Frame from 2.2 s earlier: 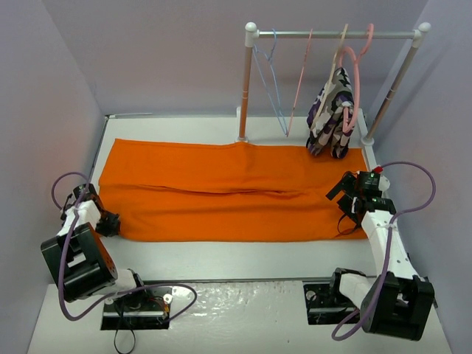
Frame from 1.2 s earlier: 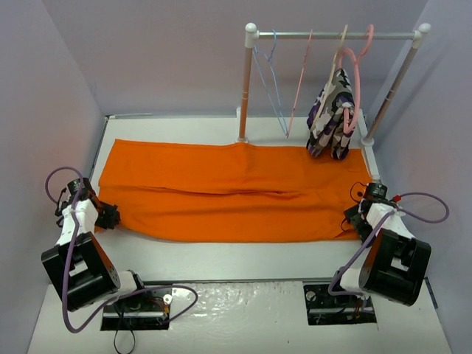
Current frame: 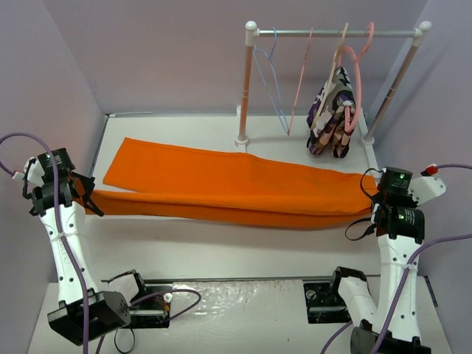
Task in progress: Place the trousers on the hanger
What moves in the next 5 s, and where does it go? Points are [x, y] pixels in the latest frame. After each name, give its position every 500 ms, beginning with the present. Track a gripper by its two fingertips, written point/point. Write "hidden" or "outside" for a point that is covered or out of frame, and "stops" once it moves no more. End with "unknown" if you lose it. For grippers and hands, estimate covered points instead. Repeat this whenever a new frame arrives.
orange trousers: [230, 188] [233, 189] [236, 191] [237, 191] [237, 188] [237, 186] [238, 187] [240, 187] [241, 185] stops
robot's left gripper: [86, 191]/[86, 191] [91, 185]/[91, 185] [102, 170]/[102, 170] [100, 160]/[100, 160] [95, 163]/[95, 163] [101, 159]/[101, 159] [109, 156]/[109, 156] [118, 151]/[118, 151] [126, 142]/[126, 142] [108, 135]/[124, 128] [114, 157]/[133, 149]
robot's right gripper: [387, 202]/[387, 202] [379, 199]/[379, 199] [374, 188]/[374, 188] [372, 183]/[372, 183] [375, 181]/[375, 181] [375, 179]/[375, 179] [369, 180]/[369, 180] [363, 179]/[363, 179] [359, 178]/[359, 179] [374, 164]/[385, 178] [352, 181]/[364, 195]

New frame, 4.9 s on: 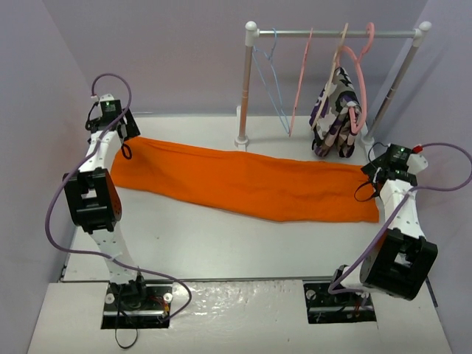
orange trousers: [243, 184] [243, 185] [242, 191] [242, 200] [242, 201] [242, 201] [242, 200] [242, 199] [242, 196] stops
robot's left gripper: [110, 143]/[130, 135] [125, 174]/[136, 170] [122, 187]/[123, 186] [116, 203]/[117, 202] [129, 189]/[131, 188] [128, 190]/[128, 190] [131, 180]/[132, 179] [162, 173]/[163, 172] [167, 162]/[168, 161] [162, 159]/[163, 159] [137, 164]/[142, 161]
robot's right gripper: [368, 175]/[379, 190] [317, 182]/[324, 187] [329, 194]/[334, 199] [339, 202]/[345, 208] [327, 183]/[333, 188] [338, 180]/[341, 185] [335, 171]/[340, 176] [318, 196]/[324, 201] [315, 194]/[321, 200] [324, 195]/[330, 202] [317, 197]/[325, 202]

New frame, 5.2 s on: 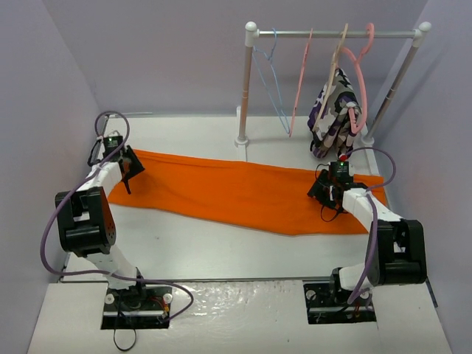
orange trousers: [246, 195] [246, 196] [246, 198] [247, 198] [247, 198] [247, 198] [233, 196] [197, 190] [196, 192] [222, 192] [238, 191]
robot's left gripper: [136, 174]/[141, 171] [132, 193]/[135, 191] [113, 192]/[127, 184] [105, 180]/[126, 173] [108, 181]/[129, 177] [111, 181]/[129, 179] [127, 181]/[127, 181] [85, 162]/[86, 162] [101, 141]/[102, 141] [226, 137]/[226, 136] [276, 140]/[277, 140]
robot's right gripper: [310, 196]/[318, 201] [311, 200]/[320, 207] [314, 189]/[333, 200] [294, 191]/[316, 197] [290, 194]/[311, 198] [289, 196]/[311, 200] [289, 196]/[310, 200] [289, 180]/[311, 184] [289, 173]/[311, 177] [296, 146]/[320, 148] [303, 140]/[329, 142]

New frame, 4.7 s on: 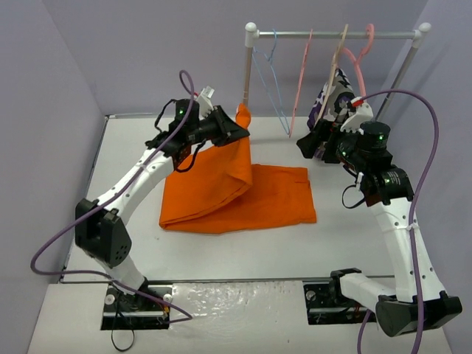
orange trousers: [233, 191] [242, 191] [250, 189] [257, 191] [260, 193] [260, 194] [259, 194] [258, 195] stops
robot's left gripper: [248, 132]/[249, 131] [282, 144]/[282, 144] [287, 135]/[288, 135] [300, 146]/[301, 145] [314, 169]/[314, 169] [317, 175]/[325, 172] [276, 193]/[287, 193] [211, 199]/[214, 198] [203, 220]/[206, 219] [196, 168]/[199, 167] [201, 172]/[202, 171]
robot's right gripper: [298, 141]/[323, 143] [305, 139]/[331, 142] [308, 139]/[335, 142] [310, 141]/[337, 145] [311, 150]/[338, 154] [312, 154]/[339, 159] [311, 169]/[331, 174] [313, 207]/[314, 208] [321, 213]/[322, 215] [301, 190]/[303, 191] [298, 204]/[300, 205]

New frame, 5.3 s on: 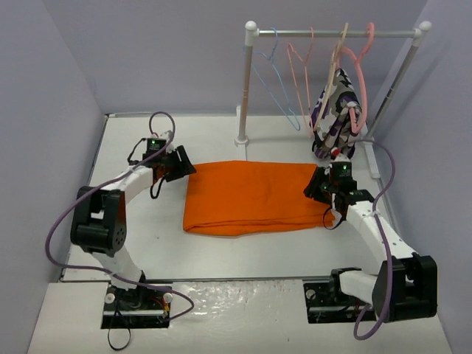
blue wire hanger: [274, 81] [273, 82] [273, 82] [273, 83] [273, 83] [274, 81] [283, 76] [282, 109] [270, 162] [259, 171] [248, 178]
robot's left gripper: [187, 175]/[196, 172] [197, 210]/[205, 209] [193, 216]/[206, 213] [175, 185]/[199, 180] [169, 189]/[194, 185] [170, 190]/[195, 185] [171, 191]/[195, 186] [170, 199]/[193, 194] [176, 204]/[191, 199] [189, 197]/[196, 195] [193, 199]/[193, 199]
robot's right gripper: [305, 192]/[311, 194] [307, 145]/[324, 145] [299, 124]/[315, 122] [278, 107]/[294, 104] [275, 102]/[280, 101] [277, 93]/[277, 93] [286, 84]/[286, 84] [292, 127]/[292, 127] [274, 176]/[274, 176] [264, 188]/[264, 188] [252, 189]/[252, 189]

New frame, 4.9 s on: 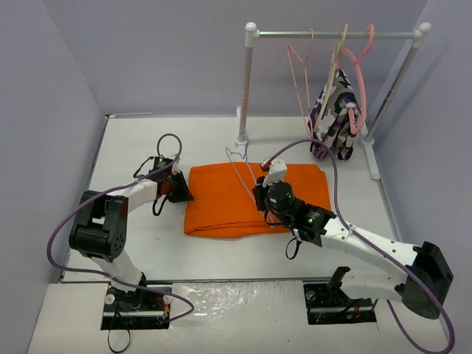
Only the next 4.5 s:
orange trousers: [257, 199] [236, 194] [218, 193] [233, 201] [242, 202] [248, 202] stops
blue wire hanger: [249, 178] [244, 172] [235, 166] [233, 171] [238, 173] [243, 184] [248, 190] [252, 191] stops
robot's left gripper: [194, 198]/[194, 198] [170, 167]/[170, 167] [195, 178]/[195, 178] [225, 181]/[225, 181] [235, 180]/[235, 180] [237, 173]/[237, 173] [248, 183]/[252, 182] [240, 176]/[249, 175] [238, 198]/[238, 198] [254, 204]/[254, 204]
robot's right gripper: [253, 189]/[253, 189] [247, 185]/[247, 185] [240, 180]/[240, 180] [236, 187]/[236, 187] [240, 183]/[240, 183] [242, 196]/[242, 196] [250, 204]/[250, 204] [254, 205]/[254, 205] [254, 206]/[254, 206] [255, 202]/[255, 202]

